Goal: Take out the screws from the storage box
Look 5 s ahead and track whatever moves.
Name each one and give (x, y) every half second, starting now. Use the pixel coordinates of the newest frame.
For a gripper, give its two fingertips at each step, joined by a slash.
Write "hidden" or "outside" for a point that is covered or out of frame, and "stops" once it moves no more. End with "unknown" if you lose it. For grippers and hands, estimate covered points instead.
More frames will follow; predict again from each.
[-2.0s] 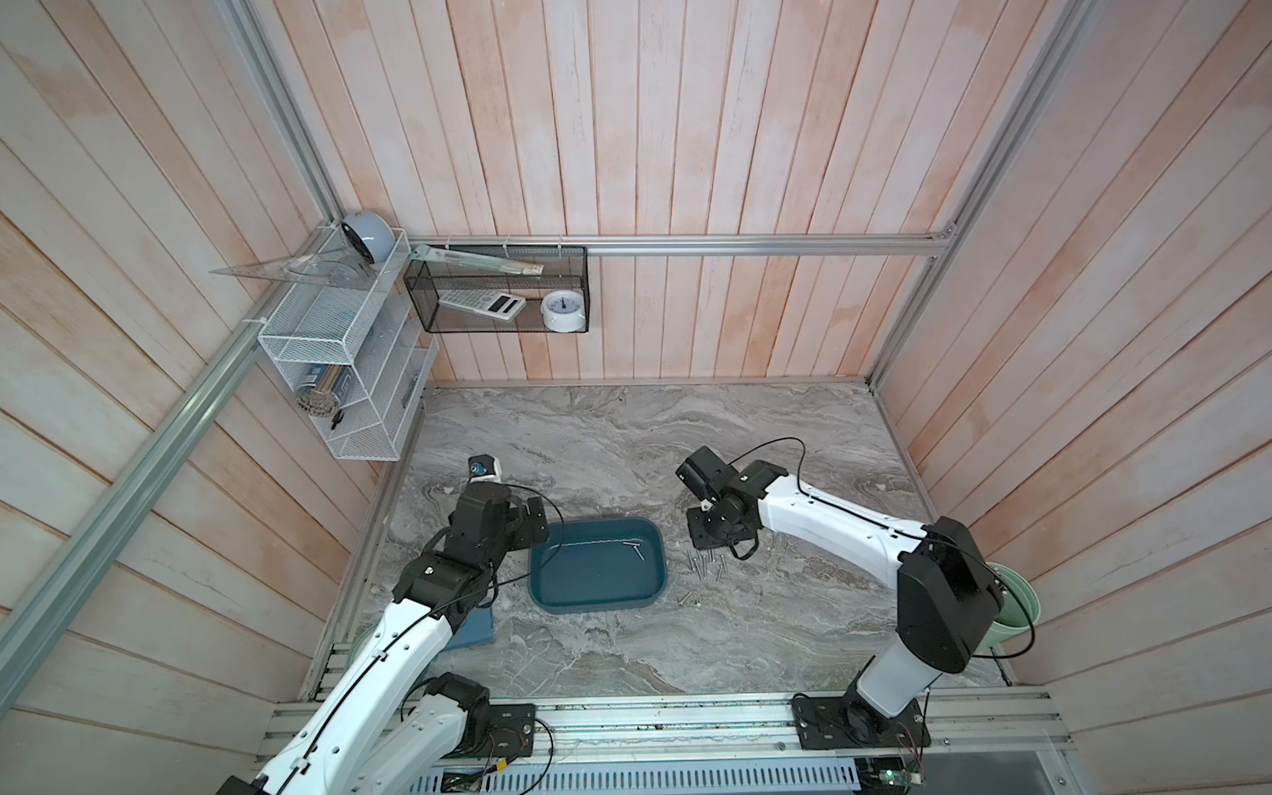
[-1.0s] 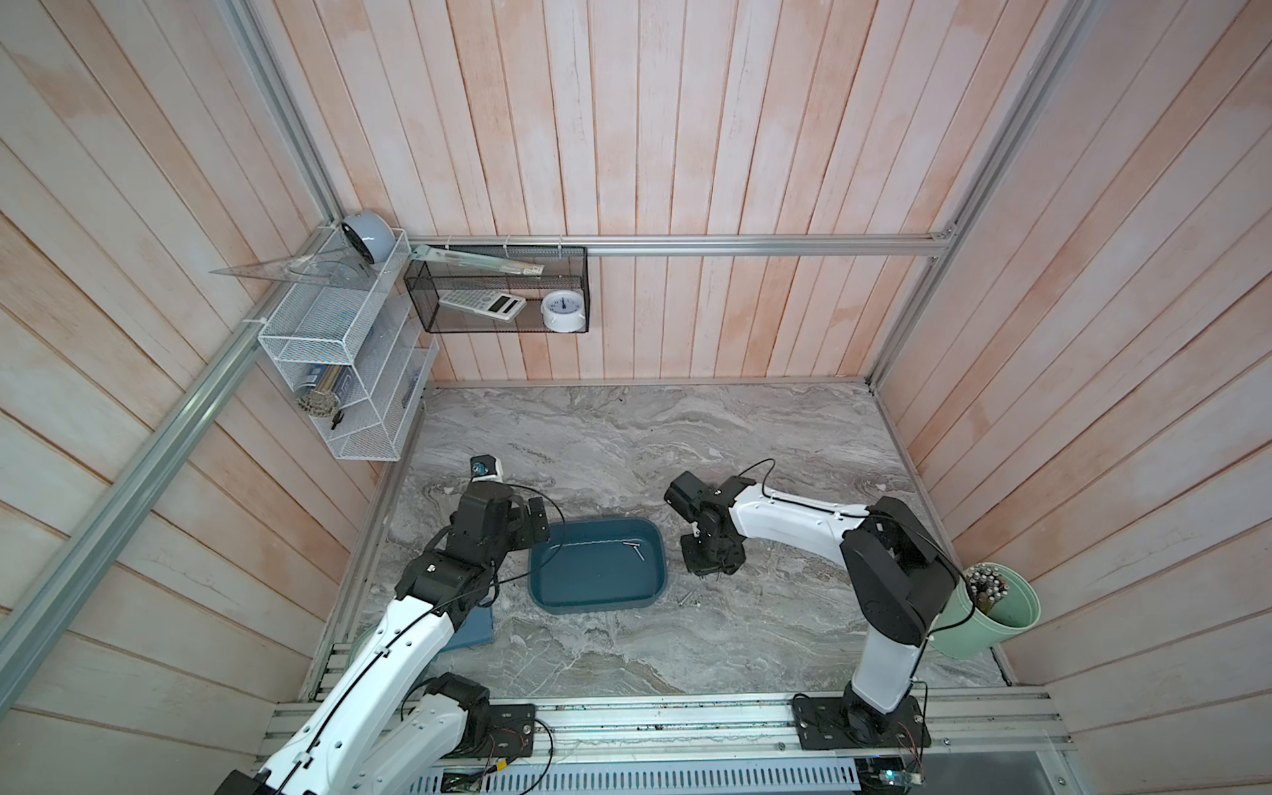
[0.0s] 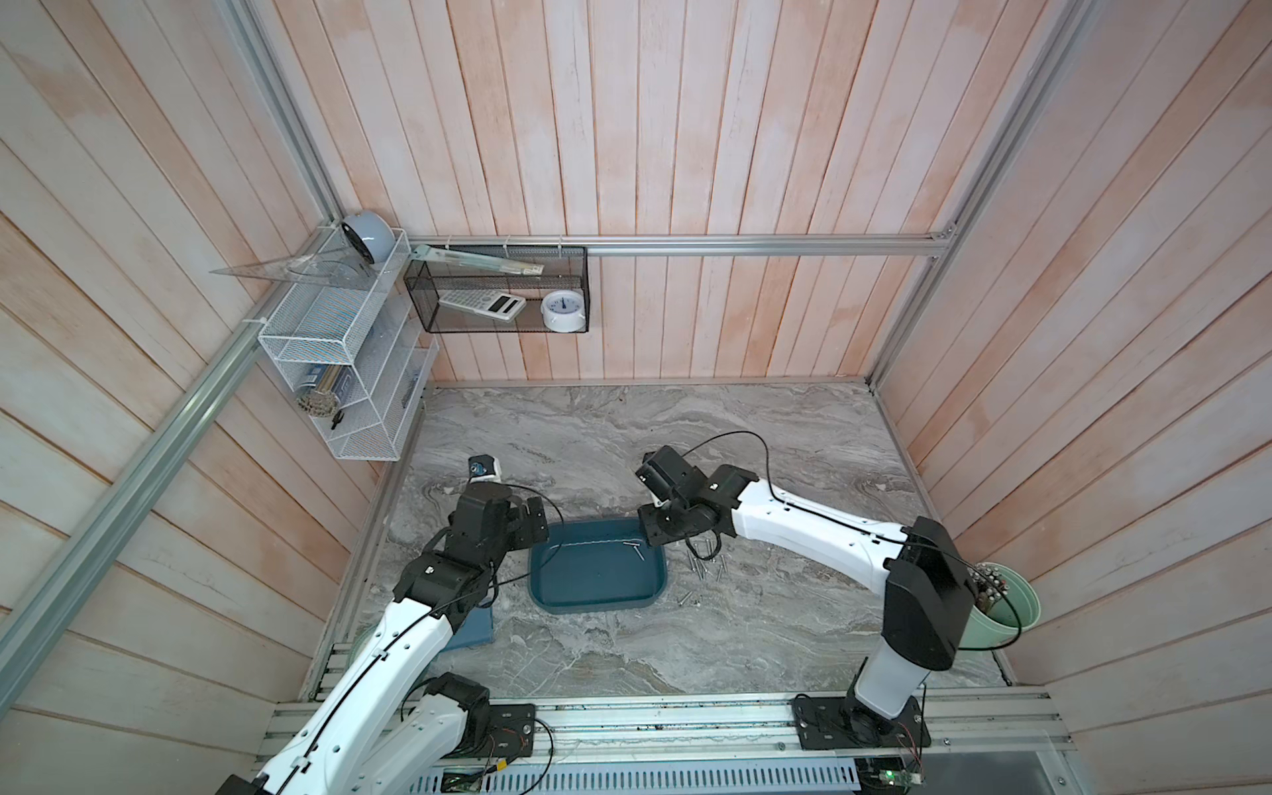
small silver screw: (638, 551) hidden hidden hidden hidden hidden hidden hidden hidden (694, 564) (694, 564)
robot's right gripper: (641, 531)/(664, 526) (631, 551)/(642, 546) (633, 560)/(643, 555) (632, 556)/(642, 551) (634, 555)/(638, 553) (627, 537)/(630, 536) (669, 521)/(673, 520) (708, 543)/(712, 542) (708, 564)/(714, 562) (706, 560)/(716, 558) (660, 532)/(675, 528)

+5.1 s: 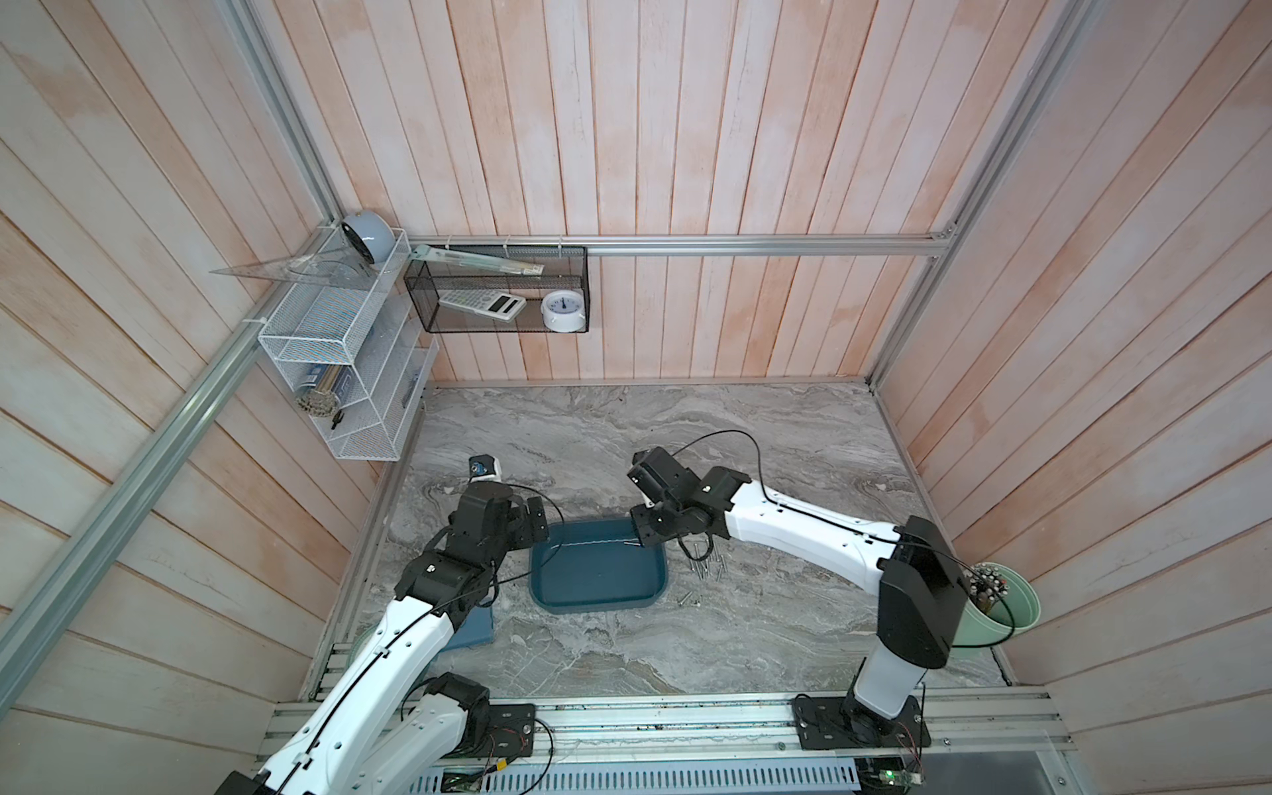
robot's right gripper: (637, 529)/(652, 525) (627, 550)/(640, 542) (627, 551)/(639, 542) (628, 555)/(640, 546) (629, 552)/(641, 543) (630, 549)/(642, 540) (629, 549)/(636, 544) (625, 557)/(633, 553) (622, 559)/(635, 552) (619, 558)/(627, 554) (619, 557)/(623, 555)

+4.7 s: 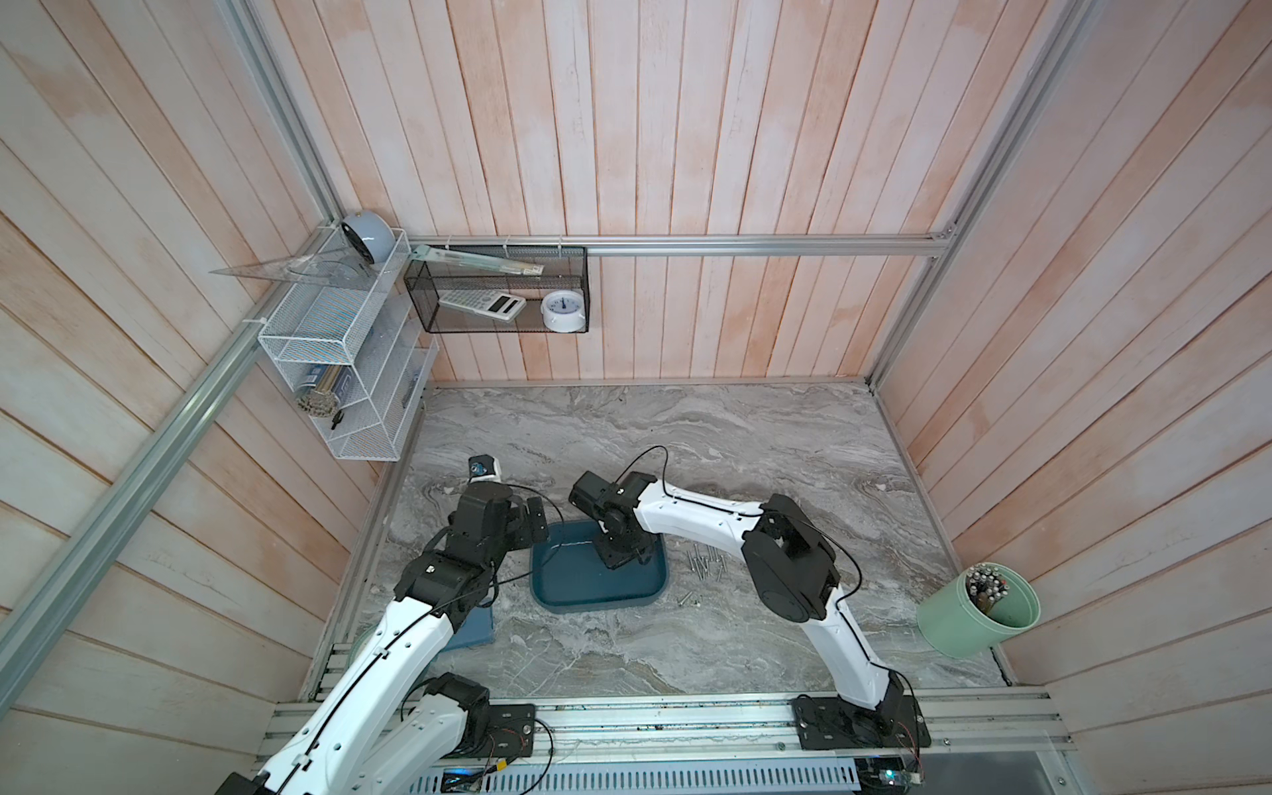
robot's right gripper: (619, 558)/(623, 555) (619, 555)/(623, 553) (626, 542)/(630, 540) (700, 548)/(705, 547) (694, 570)/(698, 569) (692, 584)/(696, 582) (689, 585)/(700, 581) (663, 534)/(687, 530) (645, 541)/(663, 538) (649, 542)/(653, 542) (657, 539)/(664, 539)

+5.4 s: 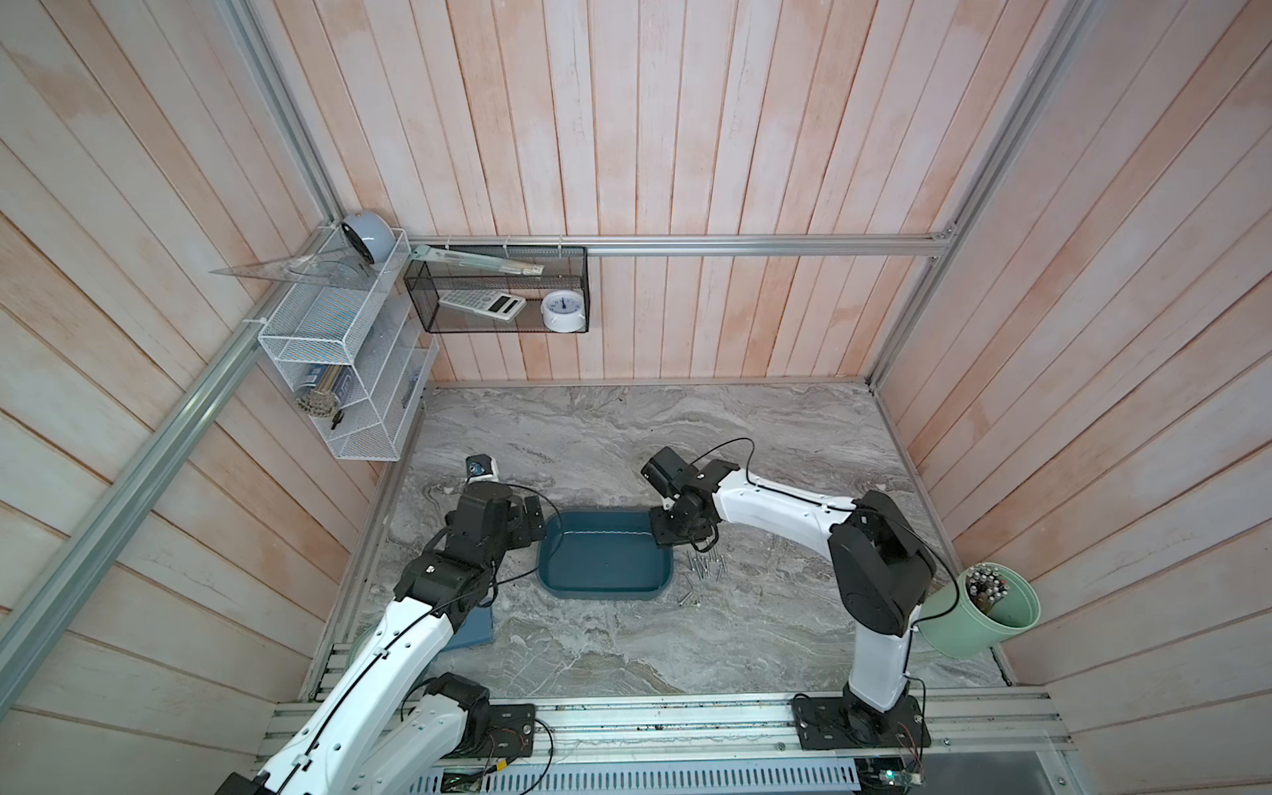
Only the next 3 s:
robot's left gripper: (480, 512)/(534, 502) (467, 519)/(521, 505) (438, 512)/(487, 486) (413, 519)/(462, 492) (431, 497)/(479, 476) (443, 495)/(491, 479) (443, 495)/(491, 479)
robot's right gripper: (656, 540)/(677, 537) (705, 494)/(738, 491) (802, 490)/(855, 494) (841, 513)/(891, 529) (825, 487)/(874, 500) (812, 488)/(861, 498) (812, 485)/(861, 494)

